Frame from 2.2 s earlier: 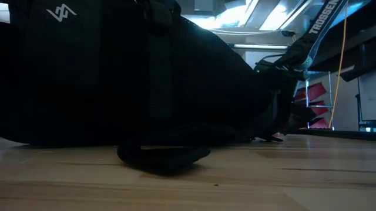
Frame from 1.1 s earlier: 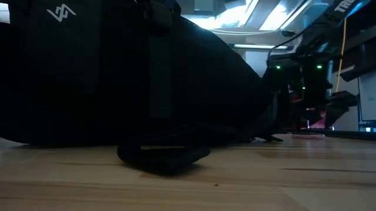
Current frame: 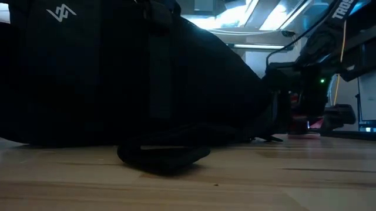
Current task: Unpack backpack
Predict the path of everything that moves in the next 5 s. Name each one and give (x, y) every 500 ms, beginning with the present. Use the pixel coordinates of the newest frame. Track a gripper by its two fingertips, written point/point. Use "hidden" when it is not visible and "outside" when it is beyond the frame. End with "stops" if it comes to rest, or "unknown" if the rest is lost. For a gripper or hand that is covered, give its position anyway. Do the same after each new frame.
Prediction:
flat pink case: (304, 137) (310, 137) (310, 137) (308, 137) (305, 137) (304, 137) (305, 137) (302, 137) (300, 137) (298, 137) (295, 137)
robot's right gripper: (290, 133)/(319, 136) (301, 135)/(332, 136) (299, 132)/(330, 138) (299, 125)/(329, 131) (296, 128)/(323, 132) (292, 128)/(322, 133) (296, 129)/(326, 134) (289, 126)/(318, 133) (282, 129)/(311, 135) (282, 131)/(311, 134) (275, 129)/(303, 133)

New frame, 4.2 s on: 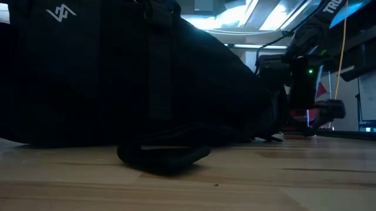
flat pink case: (299, 137) (297, 137) (294, 137) (292, 137) (292, 137) (292, 137) (292, 137) (294, 137) (299, 137) (306, 137) (311, 137)
robot's right gripper: (281, 126)/(309, 131) (278, 132)/(307, 136) (271, 126)/(299, 129) (269, 132)/(296, 133) (268, 131)/(295, 132) (271, 132)/(298, 132) (272, 135)/(300, 134) (277, 138)/(304, 136) (280, 138)/(303, 135) (282, 134)/(308, 126) (285, 131)/(316, 126)

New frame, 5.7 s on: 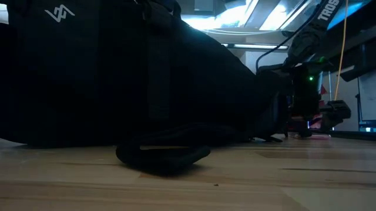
flat pink case: (312, 137) (309, 137) (306, 137) (299, 136) (291, 136) stops
robot's right gripper: (290, 140)/(323, 138) (286, 140)/(319, 138) (284, 138)/(312, 138) (279, 136)/(305, 136) (266, 124)/(288, 123) (282, 126)/(303, 122) (274, 129)/(296, 125) (265, 115)/(288, 112) (257, 113)/(282, 112) (261, 115)/(286, 115) (267, 123)/(296, 122)

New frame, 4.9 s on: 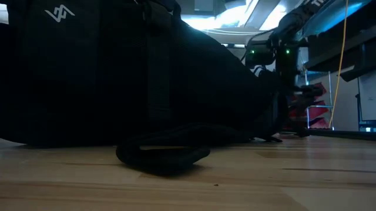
robot's right gripper: (267, 119)/(295, 118) (265, 127)/(293, 129) (267, 130)/(295, 131) (265, 135)/(294, 137) (266, 135)/(291, 137) (266, 135)/(291, 137) (266, 135)/(291, 137) (265, 135)/(291, 137) (265, 135)/(290, 137) (262, 135)/(287, 137) (261, 135)/(285, 137)

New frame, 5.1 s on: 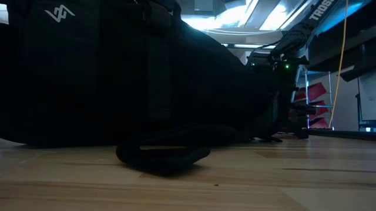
flat pink case: (282, 135) (282, 130) (277, 112) (270, 89) (268, 72) (268, 58) (275, 34) (286, 9) hidden (275, 6) (269, 9)
robot's right gripper: (261, 135)/(284, 137) (261, 134)/(283, 136) (262, 116)/(282, 114) (268, 94)/(286, 89) (261, 77)/(279, 74) (255, 61)/(272, 61) (266, 38)/(280, 45) (285, 1)/(298, 18) outside outside/(282, 15) outside/(265, 18)

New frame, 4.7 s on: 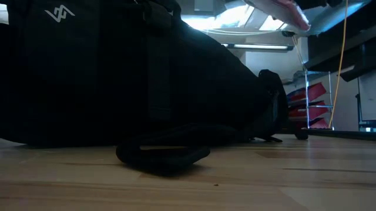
flat pink case: (275, 6) (266, 11) (250, 7) (241, 5) (237, 4) (234, 2) (234, 2) (231, 4) (216, 10) (201, 17) (189, 22)
robot's right gripper: outside/(272, 16) outside/(261, 14) outside/(251, 5) outside/(241, 4) outside/(240, 1) outside outside outside outside/(214, 7) (178, 4)/(199, 23) (175, 11)/(198, 31)

